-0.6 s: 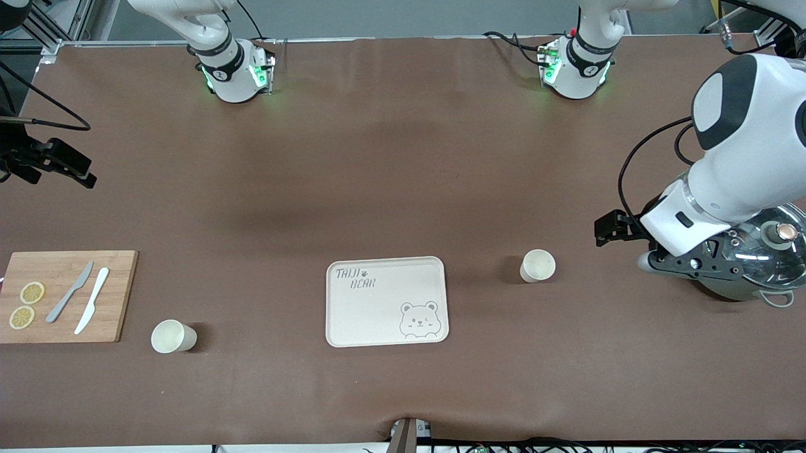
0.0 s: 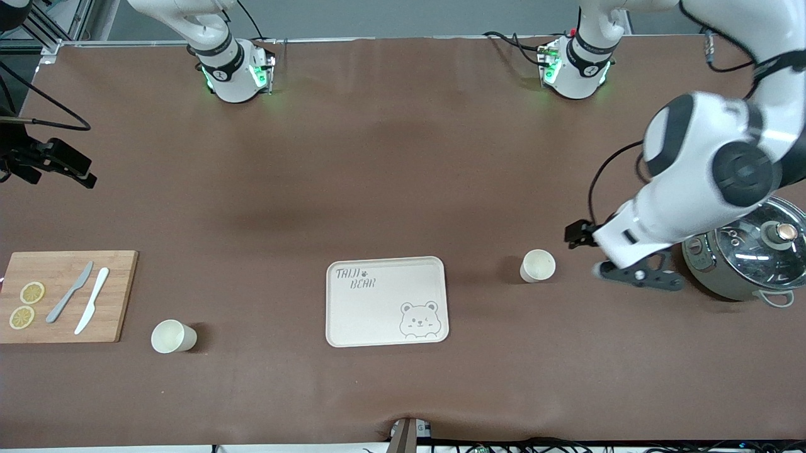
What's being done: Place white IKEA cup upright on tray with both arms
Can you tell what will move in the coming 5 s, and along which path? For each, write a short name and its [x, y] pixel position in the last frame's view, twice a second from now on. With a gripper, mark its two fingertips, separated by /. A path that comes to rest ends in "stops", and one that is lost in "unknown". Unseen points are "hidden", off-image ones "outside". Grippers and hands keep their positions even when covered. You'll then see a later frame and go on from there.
white cup: [538, 266] [538, 266] [538, 266] [538, 266] [538, 266] [532, 271] [527, 276] [509, 277] [446, 264] [431, 264] [422, 266]
white cup: [174, 336] [174, 336] [174, 336] [174, 336] [174, 336] [174, 336] [174, 336] [175, 336] [187, 336] [226, 331] [276, 320]
robot's left gripper: [572, 245]/[617, 253] [550, 252]/[589, 261] [550, 254]/[587, 264] [542, 260]/[577, 270] [534, 269]/[568, 279] [532, 274]/[560, 283] [542, 280]/[547, 281] [523, 287]/[524, 288] [451, 270]/[452, 270] [442, 272]/[443, 273] [431, 270]/[433, 270]
robot's right gripper: [42, 180]/[93, 184] [41, 181]/[92, 184] [67, 203]/[116, 204] [121, 252]/[164, 252] [155, 286]/[194, 285] [171, 323]/[208, 322] [170, 339]/[207, 335] [178, 341]/[198, 339] [189, 340]/[190, 340] [233, 335]/[233, 335] [295, 319]/[296, 319]

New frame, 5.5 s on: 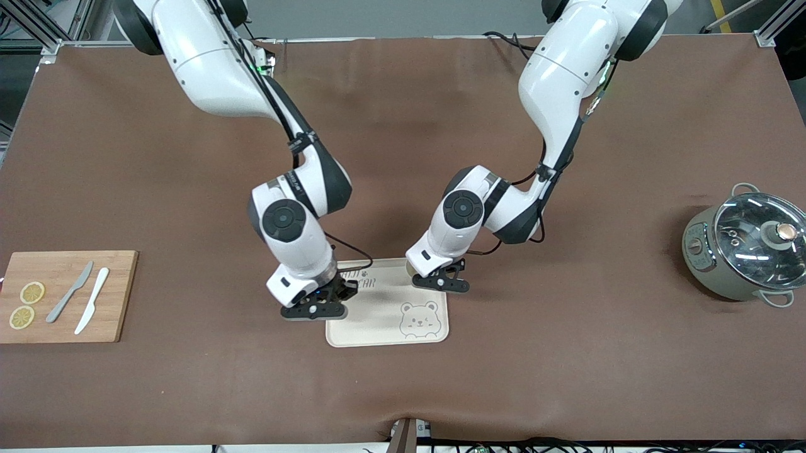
robot's left gripper: [430, 271]/[432, 272] [420, 272]/[437, 274] [475, 273]/[515, 278] [582, 293]/[623, 301] [603, 236]/[650, 245] [593, 205]/[644, 213] [628, 193]/[681, 202] [629, 193]/[682, 202] stops
robot's right gripper: [337, 302]/[338, 302] [350, 295]/[351, 295] [328, 297]/[353, 298] [278, 306]/[316, 313] [206, 313]/[247, 321] [137, 297]/[178, 310] [69, 275]/[114, 287] [33, 239]/[82, 246] [28, 200]/[79, 201] [32, 190]/[82, 190] [33, 190]/[84, 191]

